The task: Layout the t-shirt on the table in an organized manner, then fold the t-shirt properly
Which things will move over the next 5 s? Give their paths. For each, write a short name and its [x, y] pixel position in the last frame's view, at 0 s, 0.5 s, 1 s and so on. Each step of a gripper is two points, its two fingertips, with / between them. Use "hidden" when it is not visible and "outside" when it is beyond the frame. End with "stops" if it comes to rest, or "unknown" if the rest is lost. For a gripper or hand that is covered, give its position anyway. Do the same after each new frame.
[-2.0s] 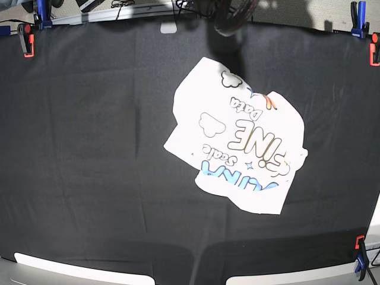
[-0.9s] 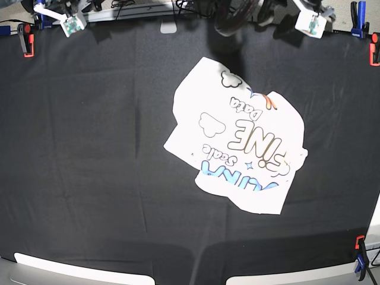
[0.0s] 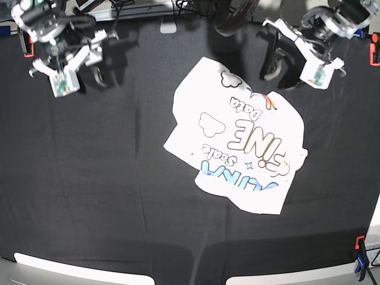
white printed t-shirt: [236, 139] [236, 139] [236, 139] [236, 139] [236, 139] [236, 139] [236, 139] [236, 139] [236, 139] [236, 139] [228, 142]
robot's left gripper: [287, 85]/[271, 76] [282, 114]/[266, 104] [281, 122]/[265, 113] [281, 122]/[265, 113] [275, 120]/[259, 111] stops
robot's right gripper: [107, 84]/[89, 92] [112, 112]/[93, 117] [112, 117]/[92, 122] [112, 117]/[92, 122] [124, 112]/[105, 114] [126, 150]/[108, 153] [132, 150]/[118, 150] [161, 151]/[147, 150] [174, 148]/[160, 148] [191, 151]/[178, 151] [178, 151]/[178, 151]

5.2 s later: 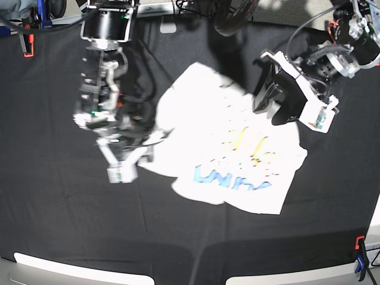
white printed t-shirt: [224, 144] [167, 154] [133, 137] [110, 126] [111, 126] [112, 126] [112, 126] [112, 126] [112, 126] [112, 127] [116, 135]
robot's left gripper: [275, 120]/[259, 111] [275, 120]/[259, 111] [275, 120]/[259, 111] [276, 123]/[259, 114] [260, 126]/[248, 122] [230, 122]/[219, 119] [242, 147]/[229, 144] [230, 168]/[219, 168] [229, 164]/[216, 162] [229, 172]/[216, 170] [215, 173]/[214, 172]
robot's right gripper: [149, 164]/[149, 164] [44, 146]/[44, 146] outside outside outside [25, 132]/[19, 130] [49, 162]/[40, 161] [49, 142]/[40, 142] [53, 135]/[44, 133] [56, 133]/[48, 132] [73, 136]/[73, 136]

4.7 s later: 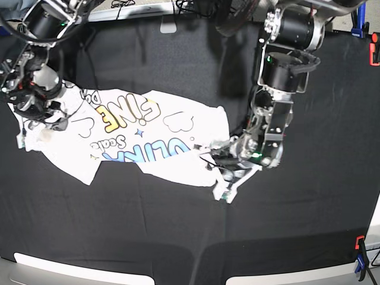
white printed t-shirt: [113, 128] [118, 140] [114, 160] [75, 169] [56, 171] [66, 161] [71, 156] stops
robot's left gripper: [217, 166]/[214, 165] [217, 196]/[216, 195] [170, 250]/[169, 249] [121, 275]/[119, 274] [117, 284]/[115, 283] [123, 269]/[121, 268] [115, 250]/[113, 248] stops
robot's right gripper: [63, 131]/[63, 131] [86, 141]/[86, 141] [63, 152]/[63, 152] outside outside outside [56, 204]/[43, 213] [89, 228]/[78, 238] [97, 228]/[85, 238] [93, 250]/[81, 258] [88, 248]/[87, 248]

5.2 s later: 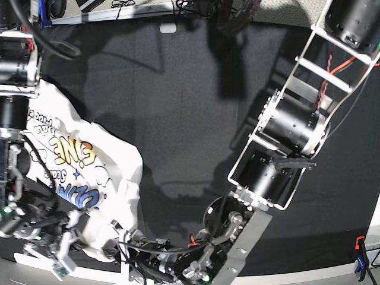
white printed t-shirt: [71, 156] [72, 154] [72, 152] [72, 150] [72, 150] [75, 151] [86, 153] [87, 153] [87, 153] [87, 153] [78, 154]
robot's left gripper: [117, 248]/[116, 247] [119, 248]/[117, 247] [124, 229]/[123, 227] [123, 224]/[122, 222] [118, 219]/[117, 218] [107, 234]/[103, 227] [120, 246]/[111, 234] [222, 263]/[210, 254] [264, 258]/[251, 251] [259, 257]/[247, 251] [259, 256]/[247, 250]
robot's right gripper: [82, 244]/[82, 244] [55, 235]/[55, 235] [88, 218]/[79, 228] [97, 238]/[88, 249] [113, 233]/[106, 242] [93, 238]/[93, 238] [55, 244]/[55, 244] [138, 234]/[129, 243] [172, 199]/[165, 207] [170, 195]/[162, 203] [150, 205]/[150, 205]

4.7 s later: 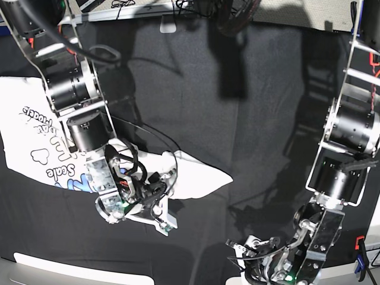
white printed t-shirt: [87, 153] [70, 154] [40, 141] [28, 134] [19, 129] [18, 130] [18, 132] stops
robot's left gripper: [259, 257]/[247, 251] [254, 240]/[242, 234] [150, 194]/[139, 186] [127, 170]/[117, 161] [125, 179]/[116, 170] [140, 169]/[131, 159] [142, 166]/[134, 156] [142, 166]/[134, 156] [142, 166]/[134, 155] [142, 166]/[133, 155] [139, 169]/[130, 159]
robot's right gripper: [169, 191]/[162, 197] [82, 222]/[82, 222] outside outside outside outside outside [80, 169]/[67, 173] [68, 159]/[55, 165] [63, 161]/[51, 167] [68, 157]/[68, 157]

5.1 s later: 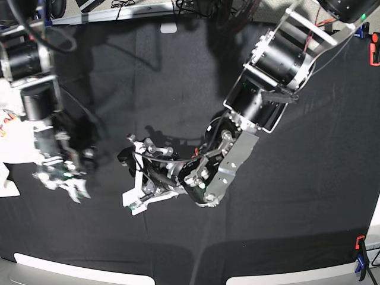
white printed t-shirt: [23, 134] [53, 148] [98, 156] [118, 157] stops
robot's left gripper: [140, 169]/[131, 158] [182, 183]/[172, 174] [280, 210]/[270, 201] [282, 199]/[271, 193] [250, 191]/[239, 185] [237, 190]/[226, 184] [234, 193]/[223, 189] [239, 180]/[228, 180] [219, 176]/[209, 176] [202, 178]/[193, 177] [189, 175]/[189, 175]
robot's right gripper: [82, 160]/[82, 161] [146, 168]/[146, 168] [207, 160]/[207, 161] [222, 158]/[213, 166] [173, 200]/[163, 208] [50, 199]/[40, 200] [27, 152]/[18, 153] [31, 147]/[22, 147] [31, 147]/[23, 147] [33, 150]/[25, 150] [46, 193]/[37, 193]

